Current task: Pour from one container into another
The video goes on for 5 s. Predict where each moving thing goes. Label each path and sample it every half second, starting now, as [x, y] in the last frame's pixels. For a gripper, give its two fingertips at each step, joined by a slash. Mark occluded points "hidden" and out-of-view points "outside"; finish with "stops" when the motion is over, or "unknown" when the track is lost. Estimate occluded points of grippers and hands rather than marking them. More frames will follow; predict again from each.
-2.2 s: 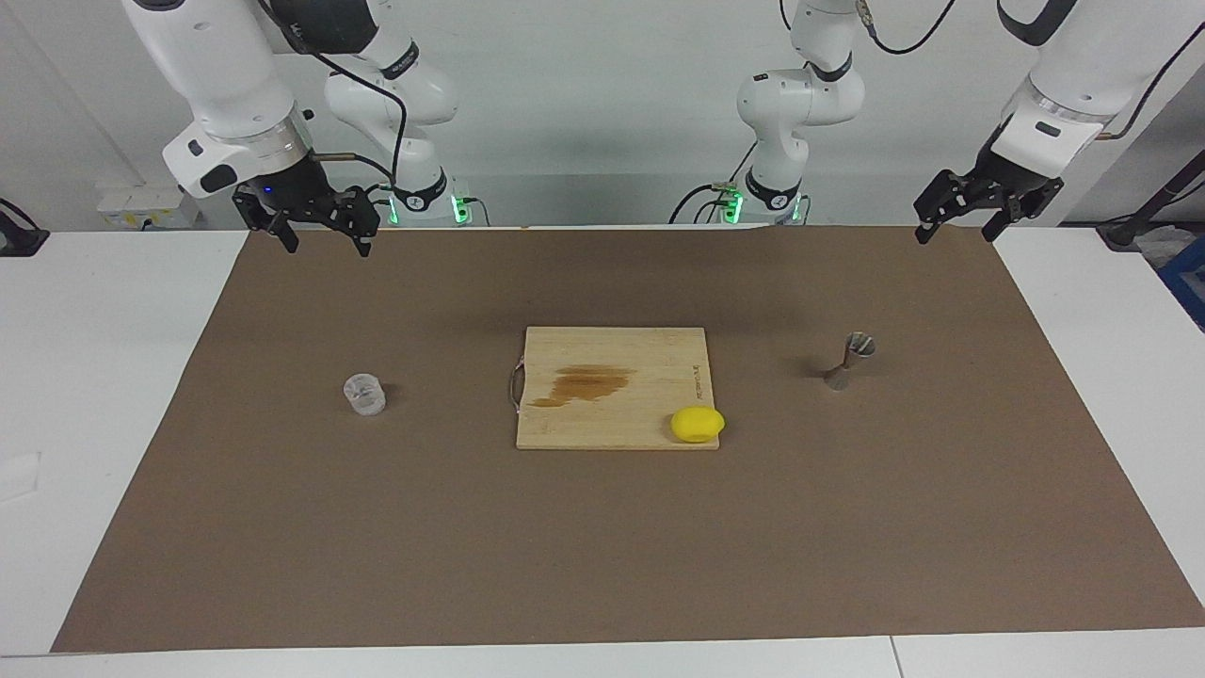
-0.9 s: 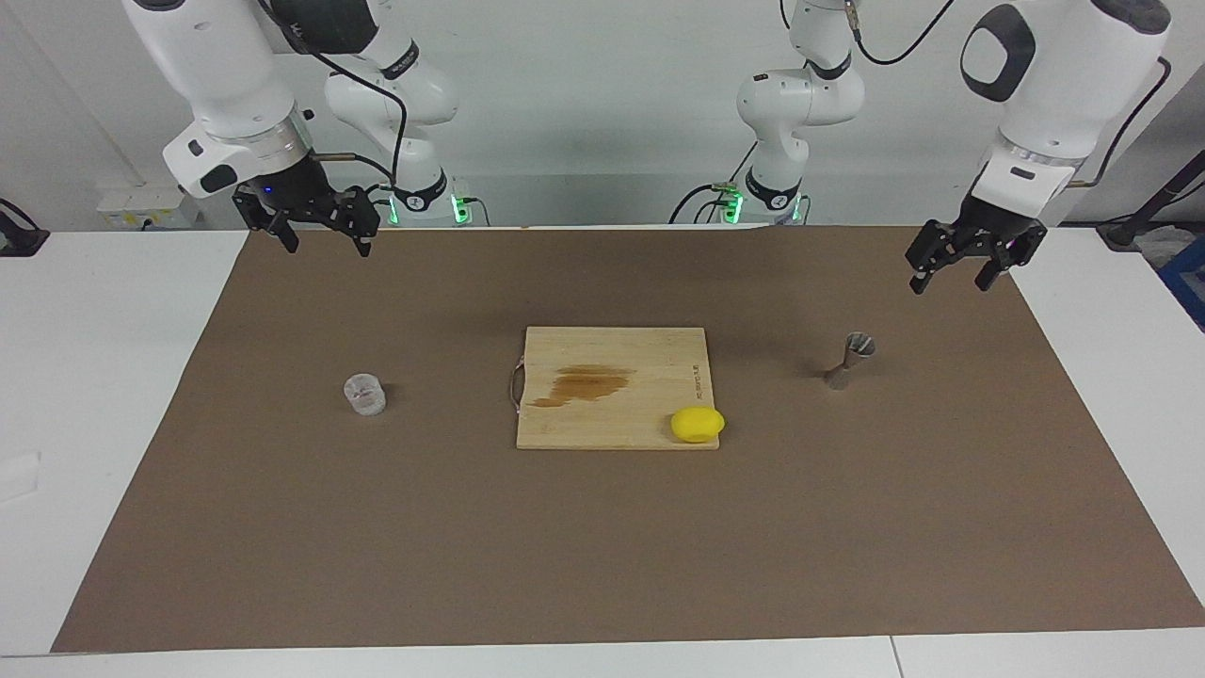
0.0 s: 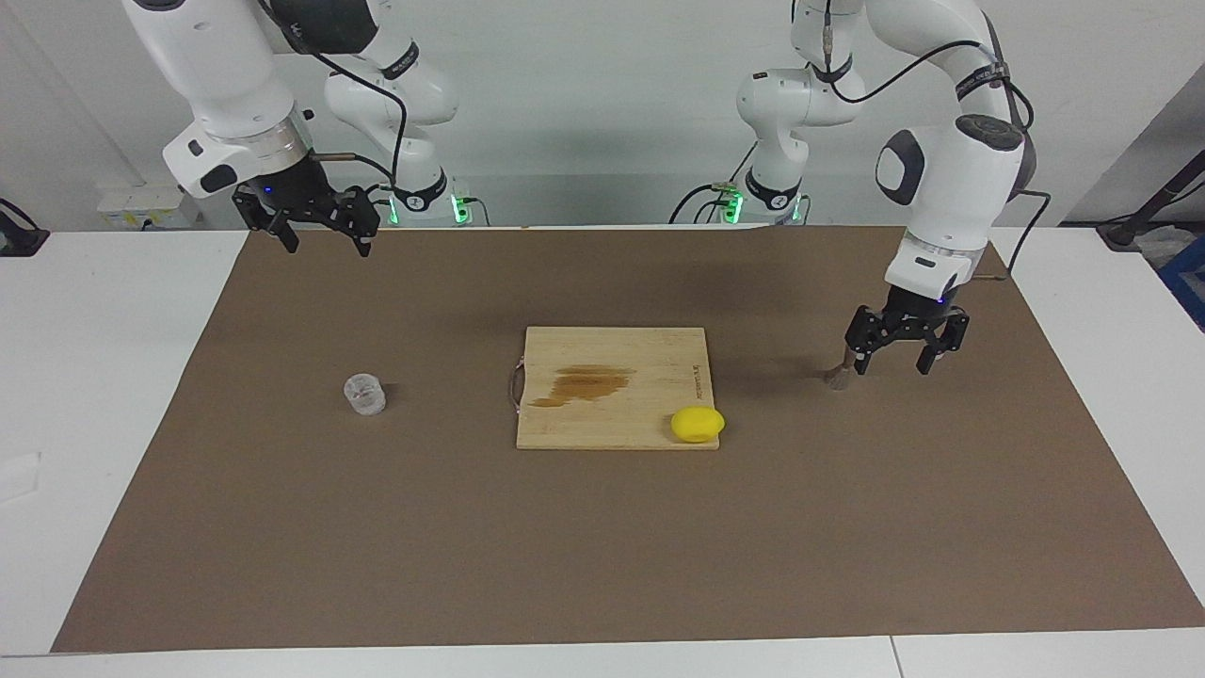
robot's left gripper: [862, 370]/[920, 369] [840, 349]/[897, 351] [823, 341]/[880, 345] [824, 340]/[877, 362] [854, 328]/[897, 374] [857, 334]/[884, 387] [853, 319]/[870, 370] [842, 310]/[856, 357] [856, 319]/[876, 365] [849, 323]/[872, 369] [847, 325]/[869, 368]

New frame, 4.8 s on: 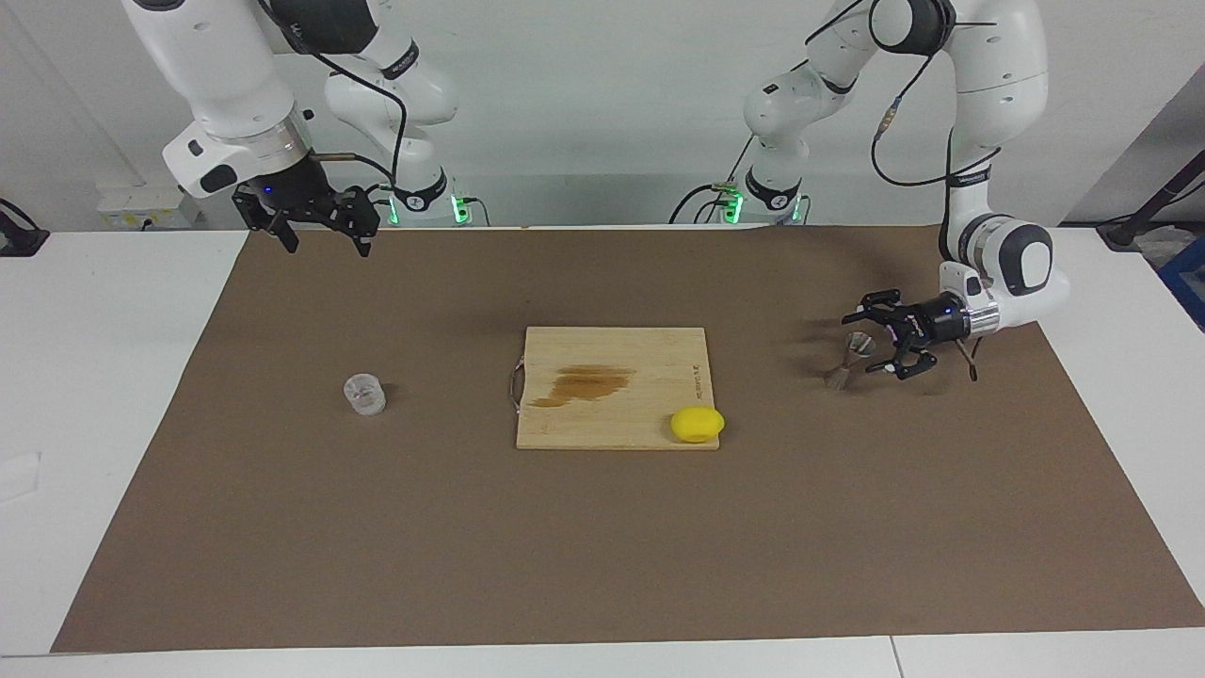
metal jigger: [849, 360] [849, 360] [849, 360] [842, 358] [760, 349] [687, 348] [626, 355] [606, 364] stops
robot's left gripper: [846, 323]/[869, 368] [846, 326]/[866, 365] [846, 334]/[858, 358] [844, 329]/[856, 354] [767, 320]/[772, 348] [692, 322]/[697, 351] [618, 327]/[625, 356] [594, 336]/[602, 362] [589, 335]/[597, 360] [596, 326]/[613, 372] [657, 336]/[674, 382]
robot's right gripper: [297, 247]/[364, 251] [297, 247]/[364, 251] [297, 247]/[364, 251] [297, 247]/[364, 251] [296, 247]/[364, 251] [290, 247]/[356, 252] [290, 244]/[347, 264] [300, 261]/[329, 297] [317, 303]/[319, 349] [316, 348]/[306, 395] [333, 371]/[320, 415]

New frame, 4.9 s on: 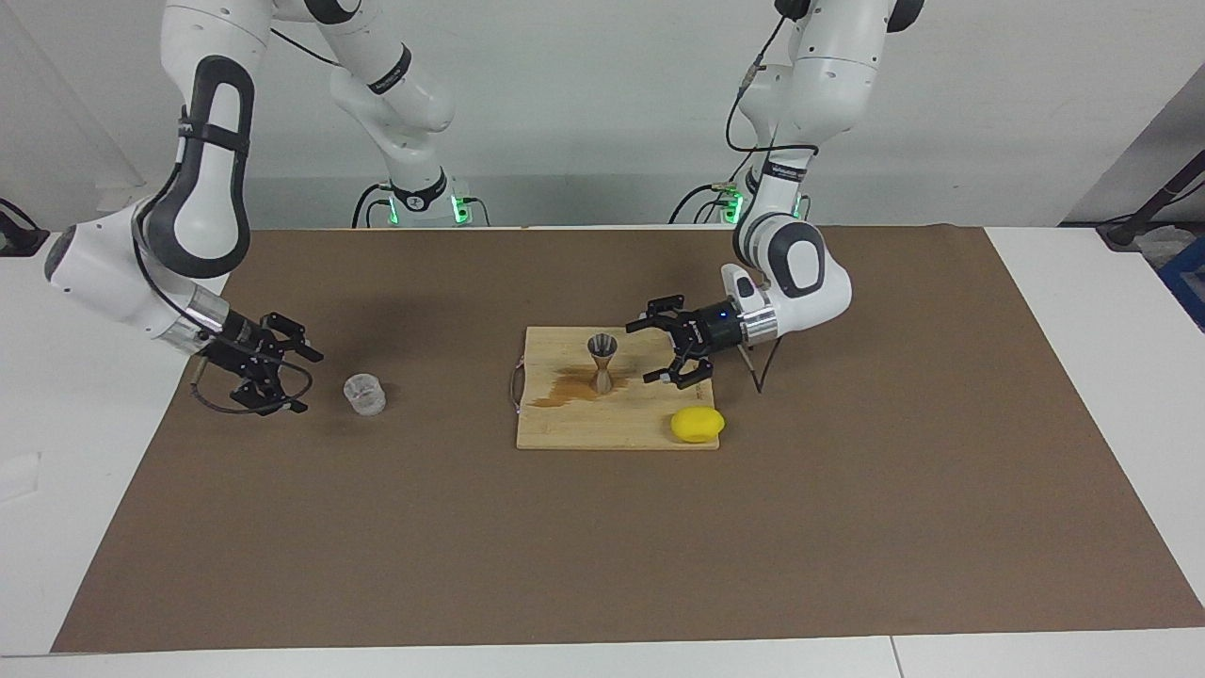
small clear glass: [365, 394] [365, 394] [365, 394] [365, 399] [364, 399] [382, 392] [415, 383] [493, 359] [544, 346] [564, 341] [567, 337]
robot's left gripper: [630, 333]/[648, 379] [721, 334]/[736, 378] [840, 319]/[851, 360] [942, 316]/[942, 356] [960, 295]/[955, 336] [934, 248]/[948, 299] [885, 251]/[937, 296] [876, 271]/[942, 285] [911, 275]/[977, 282] [912, 241]/[978, 248] [899, 220]/[962, 221]
robot's right gripper: [320, 362]/[306, 409] [353, 386]/[338, 429] [369, 384]/[353, 426] [380, 386]/[364, 426] [382, 396]/[372, 420] [392, 390]/[383, 413] [456, 373]/[453, 397] [505, 357]/[505, 382] [551, 342]/[552, 367] [568, 333]/[573, 357] [572, 330]/[581, 352]

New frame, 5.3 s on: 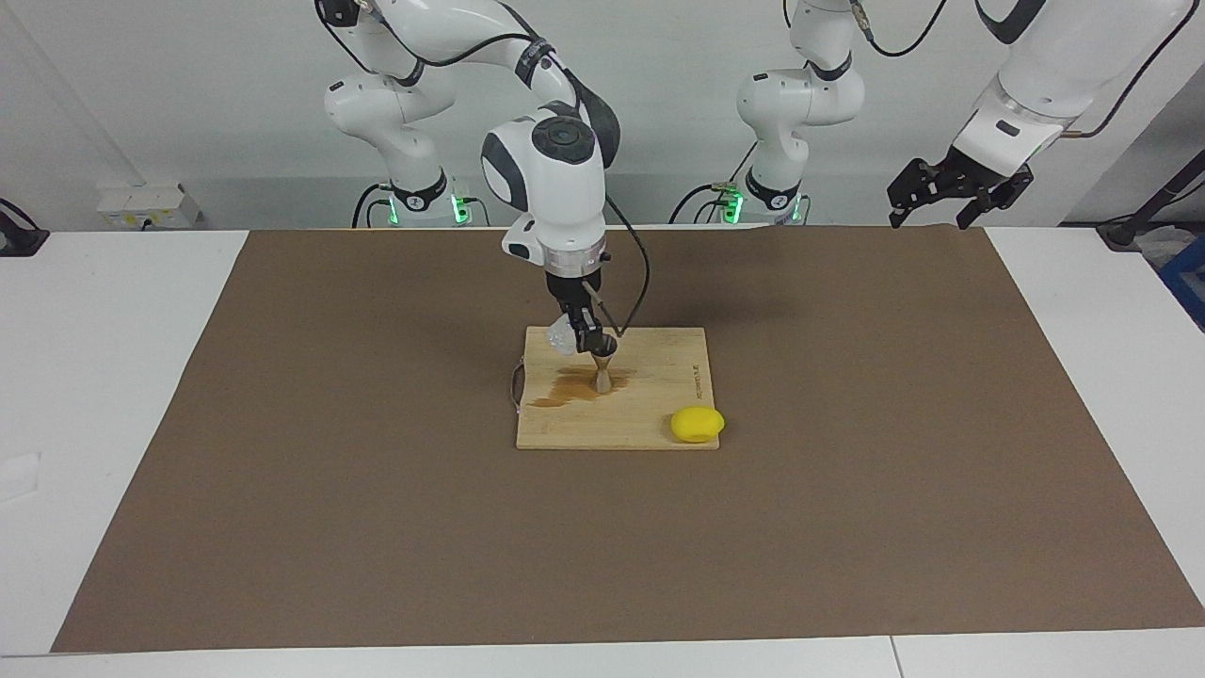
small clear glass: [569, 335] [567, 337] [578, 343] [581, 340] [579, 342] [576, 347] [570, 351] [527, 361] [485, 367] [404, 377] [397, 382]
robot's right gripper: [573, 330]/[583, 351] [571, 336]/[584, 356] [576, 342]/[591, 360] [579, 341]/[595, 359] [584, 338]/[597, 358] [586, 337]/[597, 358] [584, 338]/[594, 360] [529, 361]/[534, 384] [454, 360]/[456, 383] [415, 373]/[415, 395] [415, 373]/[416, 395]

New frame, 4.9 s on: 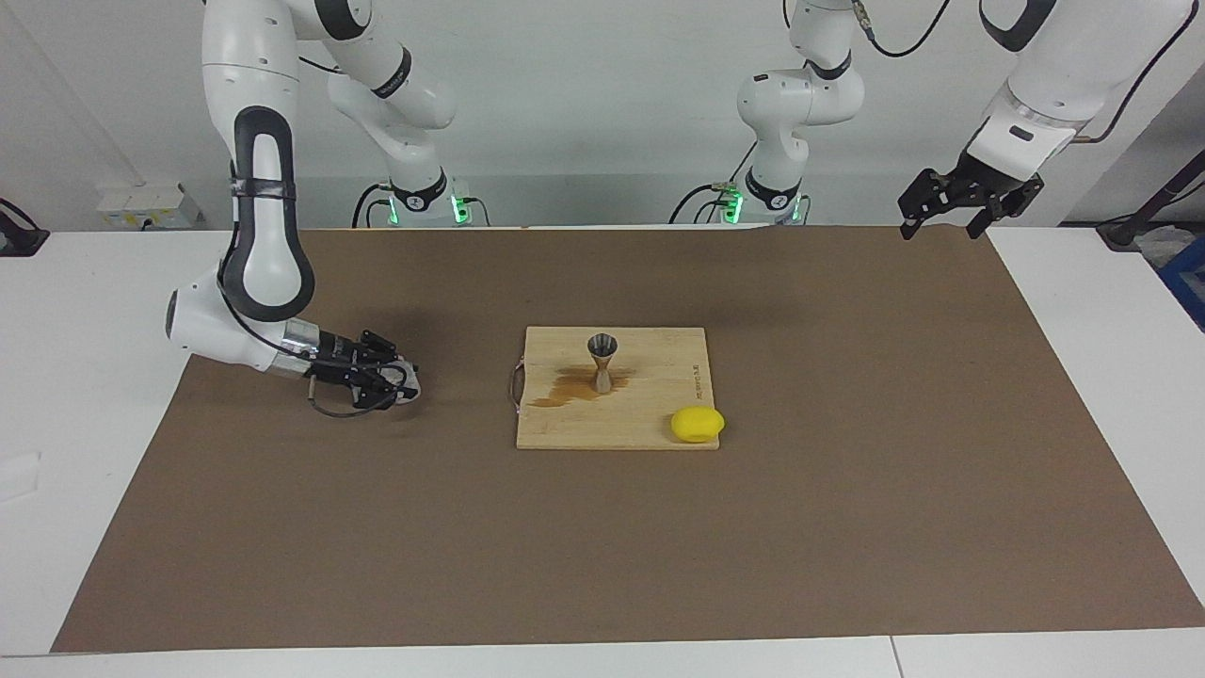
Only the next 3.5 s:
robot's right gripper: [416, 373]/[417, 395] [403, 372]/[402, 396] [377, 351]/[374, 391] [336, 312]/[350, 346] [310, 313]/[359, 330] [305, 282]/[368, 294] [298, 246]/[365, 255] [296, 244]/[363, 252]

